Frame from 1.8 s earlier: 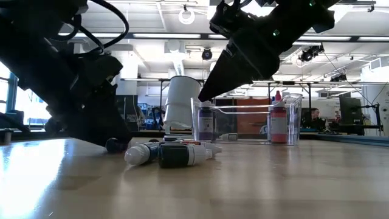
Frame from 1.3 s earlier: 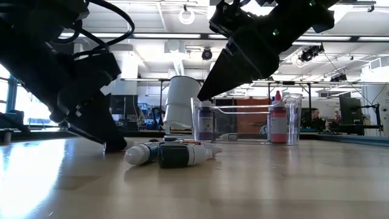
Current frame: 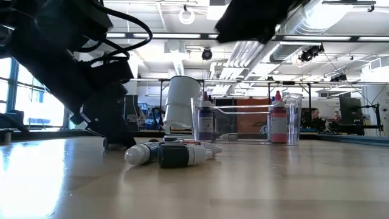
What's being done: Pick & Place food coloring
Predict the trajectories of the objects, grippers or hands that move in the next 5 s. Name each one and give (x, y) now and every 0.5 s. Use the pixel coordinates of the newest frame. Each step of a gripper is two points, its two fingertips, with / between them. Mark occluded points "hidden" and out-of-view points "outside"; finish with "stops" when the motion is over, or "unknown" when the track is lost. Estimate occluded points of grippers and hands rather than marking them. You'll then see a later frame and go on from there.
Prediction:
small purple food coloring bottle: (117, 144) (166, 119) (216, 94) (236, 104) (235, 129) (235, 137) stops
small red food coloring bottle: (201, 147) (201, 147) (201, 147) (201, 147) (201, 147) (201, 147) (199, 147) (197, 147) (197, 147) (198, 147) (207, 128)
robot's left gripper: (130, 146)/(133, 147) (153, 131)/(155, 131) (223, 82)/(225, 80) (252, 91)/(255, 91) (248, 103)/(255, 103) (215, 54)/(218, 51) (156, 12)/(157, 9) (119, 45)/(119, 43) (122, 48)/(123, 45) stops
robot's right gripper: (217, 30)/(217, 39) outside/(240, 10) (260, 10)/(258, 19) (306, 36)/(309, 40) (304, 32)/(306, 35) (294, 35)/(296, 38) (217, 77)/(215, 83) (197, 142)/(197, 142) (202, 150)/(202, 147) (199, 148)/(200, 146) (199, 147)/(199, 146)

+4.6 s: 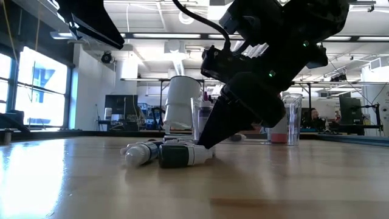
small red food coloring bottle: (198, 147) (212, 118) (235, 71) (232, 101) (229, 131) (227, 137) stops
small dark bottle with white cap: (179, 139) (179, 139) (179, 139) (179, 139) (179, 139) (179, 139) (179, 139) (179, 139) (189, 123) (201, 104) (215, 112)
robot's right gripper: (199, 147)/(199, 145) (199, 142)/(199, 141) (233, 73)/(235, 73) (237, 109)/(238, 108) (234, 122)/(236, 120) (211, 81)/(212, 83) (173, 72)/(174, 75) (175, 127)/(175, 127) (182, 151)/(182, 149) (185, 112)/(185, 113) (234, 97)/(236, 96)

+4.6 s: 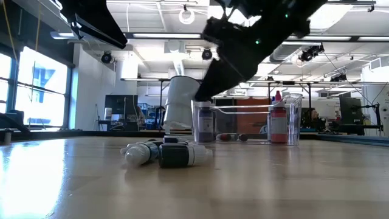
small dark bottle with white cap: (204, 100) (218, 116) (232, 131) (232, 136) (230, 137) stops
small orange-red food coloring bottle: (182, 147) (182, 147) (182, 147) (182, 147) (182, 147) (182, 147) (184, 147) (203, 103) (230, 102) (249, 127) (260, 137)
robot's left gripper: (126, 46)/(127, 43) (126, 46)/(127, 43) (126, 46)/(127, 43) (125, 46)/(126, 43) (125, 46)/(126, 43) (125, 46)/(126, 43) (125, 46)/(126, 43) (125, 46)/(126, 43) (125, 47)/(126, 43) (125, 46)/(126, 43) (125, 55)/(125, 52)
robot's right gripper: (195, 98)/(196, 97) (235, 104)/(237, 104) (240, 127)/(241, 125) (218, 84)/(219, 86) (177, 79)/(167, 83) (184, 151)/(176, 148) (183, 156)/(180, 153) (188, 94)/(187, 93) (231, 112)/(232, 111) (232, 121)/(234, 119) (198, 64)/(199, 65)

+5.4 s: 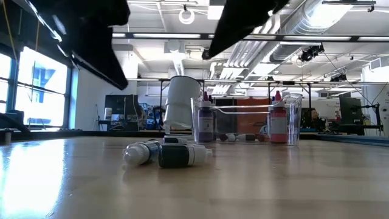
small dark bottle with white cap: (159, 144) (159, 144) (159, 144) (162, 142) (162, 142) (170, 133) (215, 100) (243, 101) (244, 119) (248, 131) (250, 138)
robot's left gripper: (125, 88)/(126, 86) (144, 102)/(147, 98) (155, 106)/(160, 102) (152, 146)/(158, 143) (155, 149)/(159, 149) (160, 145)/(162, 146) (215, 93)/(218, 93) (244, 105)/(247, 104) (245, 116)/(249, 116) (249, 100)/(255, 99) (193, 38)/(194, 36)
robot's right gripper: (212, 51)/(211, 53) (263, 54)/(260, 52) (266, 89)/(261, 84) (246, 63)/(243, 64) (246, 61)/(241, 62) (246, 61)/(241, 62) (279, 32)/(274, 37) (296, 28)/(296, 31) (292, 21)/(292, 25) (292, 20)/(292, 24) (287, 24)/(287, 30)

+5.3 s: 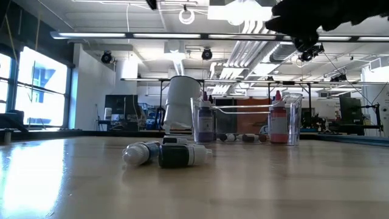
small green food coloring bottle: (185, 156) (185, 156) (177, 154) (169, 151) (174, 150) (178, 147) (178, 148) (179, 149) stops
robot's left gripper: (155, 10)/(153, 6) (123, 39)/(117, 39) (143, 93)/(138, 93) (144, 96)/(139, 95) (145, 95)/(139, 94) (145, 95)/(139, 94) (145, 95)/(139, 94) (145, 96)/(139, 95) (145, 96)/(139, 95) (145, 95)/(140, 94) (149, 92)/(143, 90)
robot's right gripper: (272, 12)/(267, 23) (213, 63)/(204, 70) (182, 153)/(177, 150) (177, 148)/(175, 144) (175, 131)/(174, 129) (186, 143)/(186, 138) (188, 144)/(186, 141) (193, 150)/(190, 145) stops

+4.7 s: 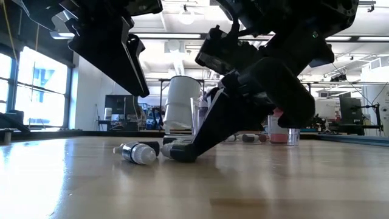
small black bottle with white cap: (138, 149) (138, 149) (138, 149) (168, 124) (198, 100) (229, 75) (238, 96) (248, 117) (258, 139) stops
small blue food coloring bottle: (139, 153) (139, 153) (139, 153) (141, 153) (144, 153) stops
robot's left gripper: (146, 95)/(141, 94) (148, 92)/(143, 90) (142, 105)/(141, 101) (128, 158)/(127, 162) (130, 159)/(130, 160) (216, 84)/(218, 84) (236, 94)/(238, 93) (237, 107)/(242, 105) (207, 37)/(210, 32) (147, 8)/(149, 5) (125, 38)/(128, 37)
robot's right gripper: (193, 149)/(191, 147) (195, 150)/(190, 144) (194, 149)/(190, 145) (194, 149)/(191, 145) (197, 137)/(193, 135) (263, 38)/(262, 42) (304, 47)/(304, 49) (297, 32)/(298, 37) (282, 22)/(279, 30) (219, 71)/(219, 75) (191, 130)/(198, 131)

